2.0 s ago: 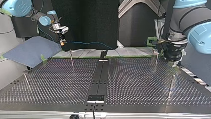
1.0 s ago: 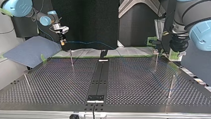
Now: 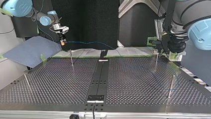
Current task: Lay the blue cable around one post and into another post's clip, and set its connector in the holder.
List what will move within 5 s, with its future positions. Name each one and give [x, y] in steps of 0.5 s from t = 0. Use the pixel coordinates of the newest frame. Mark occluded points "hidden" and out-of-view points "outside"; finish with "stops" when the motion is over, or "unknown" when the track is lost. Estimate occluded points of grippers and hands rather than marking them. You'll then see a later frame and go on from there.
robot's left gripper: [174, 53] [155, 51] [138, 45] [125, 41] [115, 36] [102, 33] [97, 32] [99, 34] [101, 33] [99, 38] [96, 43]

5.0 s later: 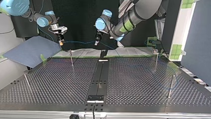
robot's left gripper: [96, 43] [98, 39] [97, 41] [97, 42] [98, 41] [99, 43] [100, 44] [99, 44] [99, 44] [97, 43] [91, 43]
robot's right gripper: [62, 43] [63, 43] [63, 43] [63, 43] [63, 43] [63, 43] [62, 43] [62, 43] [62, 43] [61, 43] [55, 44]

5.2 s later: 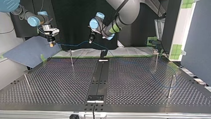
blue cable: [126, 63] [124, 64] [123, 66] [123, 67] [123, 66] [123, 66] [123, 65] [123, 65] [123, 65] [123, 65] [123, 63]
robot's left gripper: [90, 43] [86, 46] [84, 47] [82, 49] [83, 47] [84, 45] [81, 44] [80, 45] [81, 44] [84, 45] [85, 41]
robot's right gripper: [53, 45] [48, 45] [48, 46] [48, 47] [48, 47] [49, 47] [48, 46] [47, 47] [47, 47] [49, 47] [49, 46]

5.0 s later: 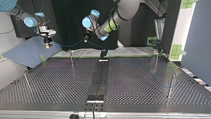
robot's left gripper: [85, 41] [80, 41] [81, 43] [83, 46] [85, 47] [87, 47] [88, 48] [87, 48] [85, 48] [85, 48] [83, 46]
robot's right gripper: [49, 46] [46, 47] [44, 47] [44, 47] [44, 48] [44, 48] [44, 48] [42, 49] [44, 48] stops

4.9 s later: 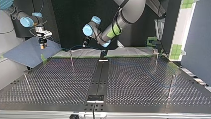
robot's left gripper: [84, 46] [82, 46] [80, 47] [81, 48] [84, 47] [86, 49] [87, 50] [86, 49] [86, 50] [86, 55] [88, 56]
robot's right gripper: [44, 47] [42, 48] [40, 49] [36, 49] [38, 50] [39, 50] stops

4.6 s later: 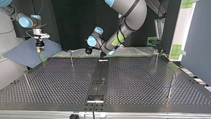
robot's left gripper: [87, 55] [88, 56] [87, 54] [85, 51] [80, 46] [69, 42] [72, 42] [76, 43] [72, 45] [74, 47] [79, 44]

